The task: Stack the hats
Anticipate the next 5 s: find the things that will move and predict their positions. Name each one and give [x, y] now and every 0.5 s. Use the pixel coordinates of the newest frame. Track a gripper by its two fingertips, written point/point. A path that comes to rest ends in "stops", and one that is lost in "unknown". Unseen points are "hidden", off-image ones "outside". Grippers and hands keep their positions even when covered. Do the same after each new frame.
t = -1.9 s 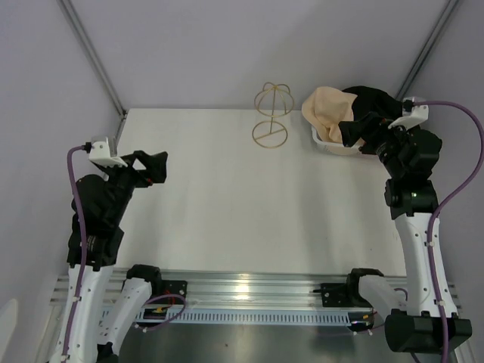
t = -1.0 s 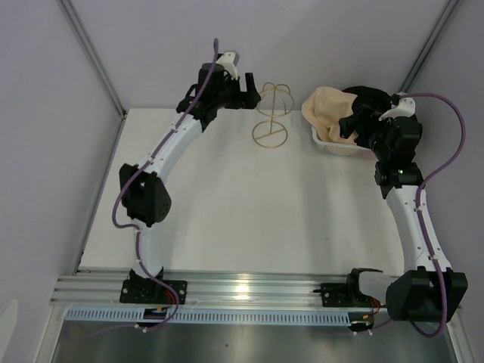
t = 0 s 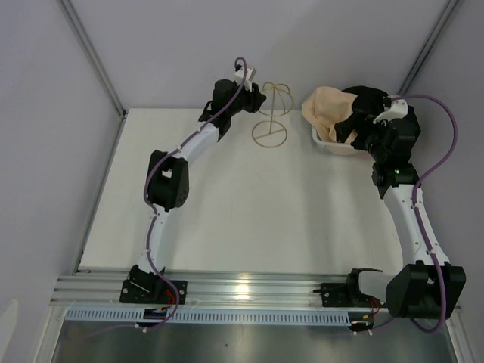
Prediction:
gold wire hat stand: [272, 116] [266, 146] [261, 175] [255, 203] [253, 206] [253, 206] [253, 206] [253, 206] [253, 206] [253, 206] hidden
peach bucket hat: [332, 115] [332, 115] [332, 115] [332, 115] [332, 115] [331, 114] [312, 98] [255, 125] [251, 172] [271, 194] [256, 202]
robot's left gripper: [260, 93]/[267, 97] [268, 97]/[268, 97] [253, 138]/[253, 138] [248, 194]/[248, 194] [231, 190]/[251, 205] [211, 168]/[236, 182] [200, 164]/[227, 171] [185, 145]/[211, 143] [142, 159]/[165, 158] [190, 174]/[211, 167] [205, 185]/[215, 176]
robot's right gripper: [337, 124]/[361, 129] [345, 127]/[371, 132] [348, 136]/[372, 145] [358, 133]/[382, 145] [352, 92]/[375, 99] [340, 112]/[345, 113] [329, 92]/[329, 92] [282, 103]/[282, 103] [275, 155]/[275, 155] [269, 159]/[271, 159] [263, 162]/[284, 159]

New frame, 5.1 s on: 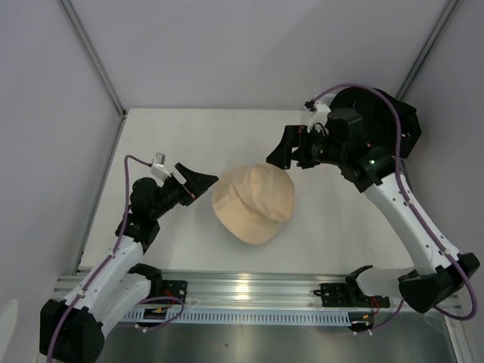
black smiley bucket hat: [386, 123] [386, 123] [386, 123] [386, 123] [386, 123] [386, 123] [386, 123] [386, 123] [386, 119] [379, 108] [264, 99]
robot's left gripper: [207, 187]/[216, 177] [216, 190]/[222, 183] [221, 188]/[226, 184] [223, 185]/[223, 185] [219, 210]/[219, 210] [221, 209]/[221, 209] [203, 201]/[216, 197] [176, 177]/[196, 174] [176, 172]/[197, 167] [173, 157]/[195, 155] [199, 135]/[215, 139]
robot's right gripper: [268, 159]/[289, 156] [300, 158]/[323, 164] [291, 161]/[313, 168] [291, 161]/[313, 168] [294, 166]/[316, 174] [311, 160]/[333, 170] [376, 101]/[401, 117] [391, 110]/[410, 121] [392, 112]/[396, 114] [388, 96]/[388, 96] [279, 88]/[279, 88]

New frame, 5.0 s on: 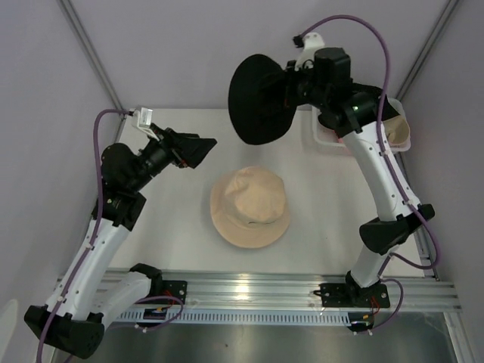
black smiley bucket hat: [263, 99] [243, 133] [254, 125] [242, 154] [249, 176] [253, 197] [249, 199] [249, 200] [249, 203] [249, 206] [249, 209]
robot's left gripper: [199, 135]/[215, 139] [202, 139]/[218, 147] [203, 140]/[221, 143] [217, 158]/[217, 158] [226, 177]/[226, 177] [223, 199]/[223, 199] [220, 202]/[220, 202] [219, 203]/[219, 203] [219, 205]/[219, 205] [215, 208]/[215, 208] [216, 209]/[216, 209]
robot's right gripper: [279, 89]/[279, 89] [252, 128]/[252, 128] [270, 130]/[270, 130] [258, 149]/[258, 149] [263, 168]/[263, 168] [278, 155]/[305, 151] [300, 183]/[316, 195] [293, 187]/[298, 197] [285, 192]/[287, 196] [291, 201]/[291, 201] [291, 209]/[294, 211]

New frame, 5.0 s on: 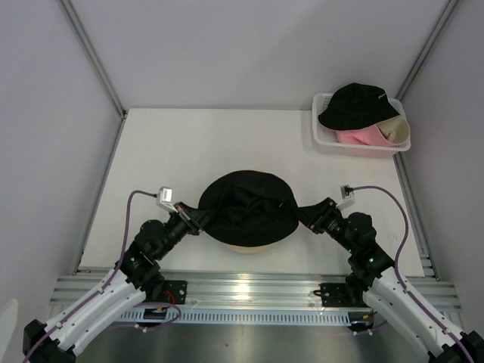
peach bucket hat: [248, 211] [247, 211] [247, 210] [247, 210] [245, 210] [245, 210] [246, 210] [245, 210] [243, 210] [240, 209] [238, 208]
robot's left gripper: [216, 209]/[216, 209] [217, 208]/[217, 208] [214, 211]/[216, 211] [202, 205]/[219, 206] [193, 187]/[212, 184] [212, 181]/[212, 181] [215, 188]/[216, 187] [210, 186]/[221, 183] [208, 189]/[217, 186] [219, 189]/[223, 188] [216, 187]/[216, 187]
robot's right gripper: [291, 209]/[294, 211] [294, 209]/[294, 209] [288, 211]/[288, 211] [290, 200]/[297, 203] [284, 200]/[292, 204] [284, 199]/[292, 203] [285, 205]/[293, 213] [287, 202]/[294, 211] [277, 200]/[285, 208] [271, 195]/[280, 202] [269, 193]/[279, 200]

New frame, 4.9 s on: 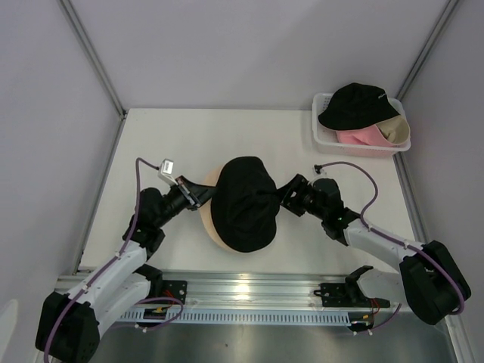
peach bucket hat: [238, 208] [236, 208] [237, 209] [235, 209] [233, 211] [229, 211] stops
black smiley bucket hat: [244, 205] [239, 204] [239, 204] [235, 204] [233, 208] [228, 209] stops
robot's left gripper: [217, 187]/[217, 187] [201, 196]/[201, 196] [199, 205]/[199, 205] [196, 207]/[196, 207] [194, 206]/[194, 206] [191, 203]/[191, 203] [181, 208]/[189, 201] [151, 170]/[174, 157] [146, 168]/[168, 154] [139, 165]/[160, 149] [146, 161]/[166, 147]
robot's right gripper: [269, 194]/[279, 201] [272, 193]/[283, 202] [279, 198]/[286, 208] [274, 199]/[275, 200] [276, 206]/[276, 206] [261, 211]/[261, 211] [285, 177]/[304, 187] [365, 104]/[386, 121] [376, 112]/[388, 127] [377, 120]/[379, 124] [382, 98]/[382, 98]

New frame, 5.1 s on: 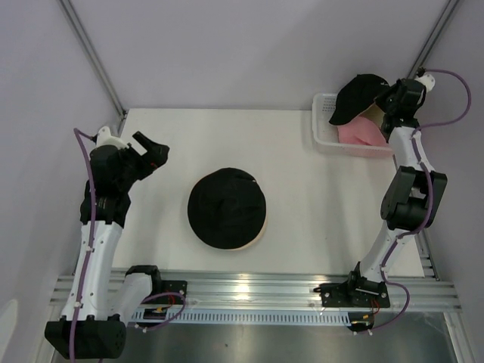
peach bucket hat: [228, 210] [228, 210] [228, 210] [230, 211] [231, 212] [234, 213] [234, 213] [234, 213] [232, 214] [219, 220] [219, 221]
black smiley bucket hat: [227, 209] [227, 209] [227, 209] [228, 209] [230, 211] [232, 212] [233, 212] [233, 212] [231, 213] [218, 219] [217, 219]
black hat with beige lining: [361, 99] [326, 74] [212, 119] [200, 158] [216, 174] [224, 164] [214, 197] [230, 197] [244, 185] [227, 192] [226, 193]
robot's left gripper: [146, 160]/[166, 147] [147, 160]/[166, 148] [124, 173]/[142, 154] [104, 188]/[118, 164] [121, 182]/[136, 161] [126, 182]/[141, 162] [130, 182]/[145, 163] [134, 182]/[150, 164] [144, 181]/[161, 165] [175, 193]/[187, 181] [182, 207]/[191, 194]
robot's right gripper: [381, 93]/[381, 93] [324, 52]/[324, 52] [205, 79]/[205, 79] [226, 141]/[226, 141] [251, 164]/[251, 164] [255, 152]/[255, 152] [239, 195]/[239, 195] [267, 194]/[267, 194] [285, 179]/[285, 179] [262, 200]/[262, 200] [261, 202]/[261, 202]

